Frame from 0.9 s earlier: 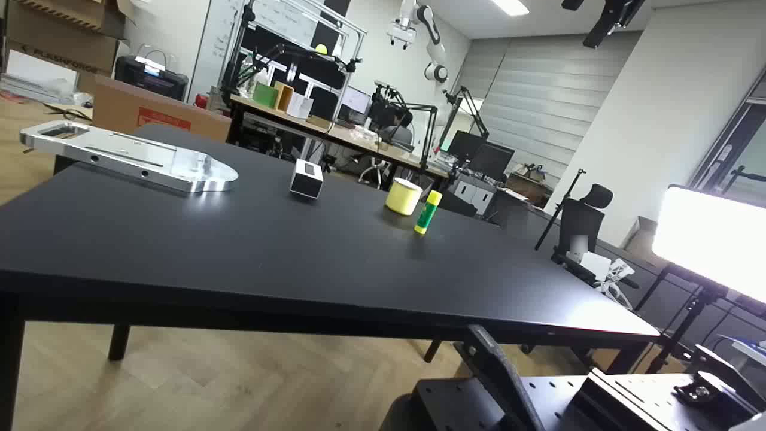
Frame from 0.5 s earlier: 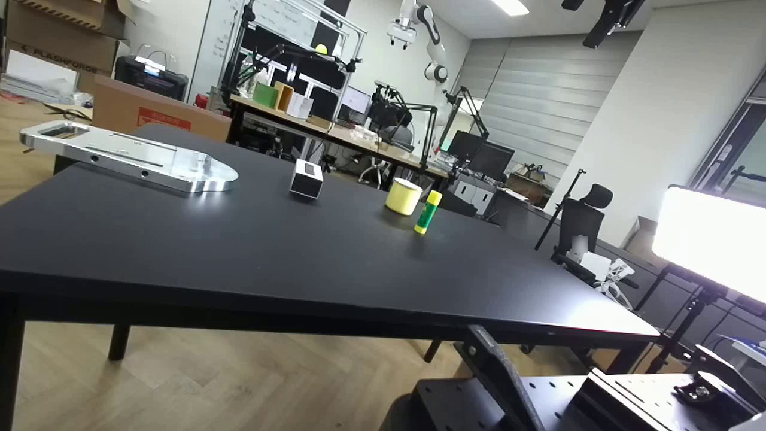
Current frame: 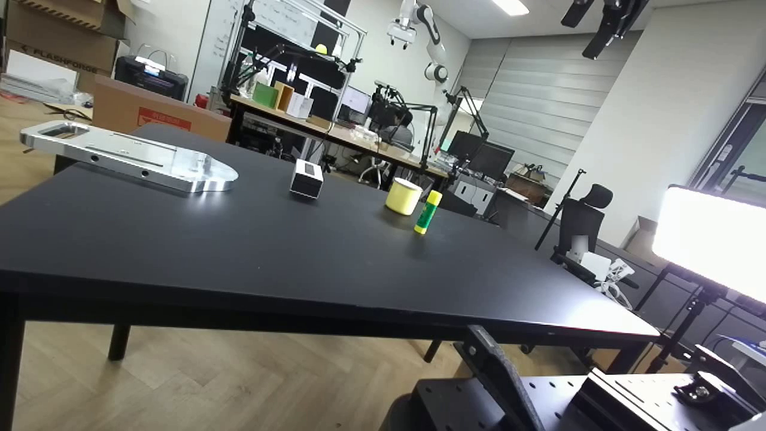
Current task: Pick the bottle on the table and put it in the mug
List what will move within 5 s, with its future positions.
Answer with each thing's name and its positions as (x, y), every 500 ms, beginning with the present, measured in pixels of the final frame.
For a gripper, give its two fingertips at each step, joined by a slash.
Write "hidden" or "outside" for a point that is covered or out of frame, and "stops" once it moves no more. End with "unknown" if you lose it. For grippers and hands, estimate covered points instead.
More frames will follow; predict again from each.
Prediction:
gripper: (587, 54)/(569, 25) (571, 105)/(559, 92) (540, 134)/(536, 123) (539, 134)/(534, 122) (523, 145)/(517, 138) (479, 158)/(471, 158) (454, 175)/(447, 176) (445, 188)/(438, 190) (440, 196)/(433, 197) (433, 201)/(428, 201) (433, 198)/(430, 198)

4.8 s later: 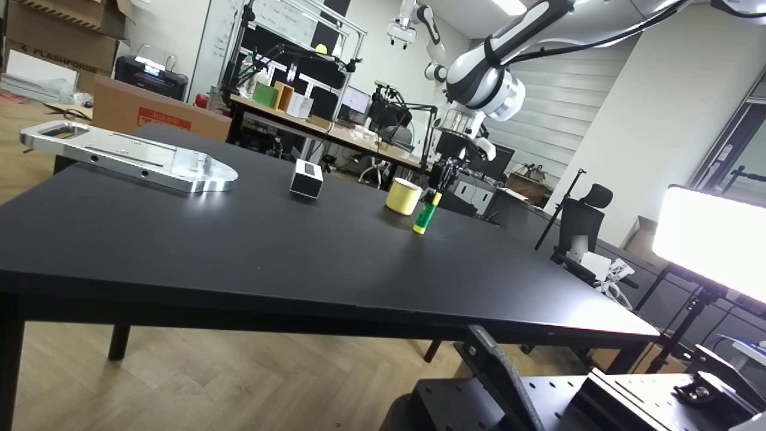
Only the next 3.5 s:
green and yellow glue stick bottle: (426, 213) (441, 184) (449, 160) (438, 157) (422, 170) (415, 187) (412, 191) (410, 193)
gripper: (431, 201)/(428, 201) (443, 182)/(439, 182) (458, 146)/(454, 145) (443, 146)/(440, 146) (426, 160)/(422, 160) (421, 176)/(418, 176) (425, 176)/(419, 176) (438, 154)/(429, 152)

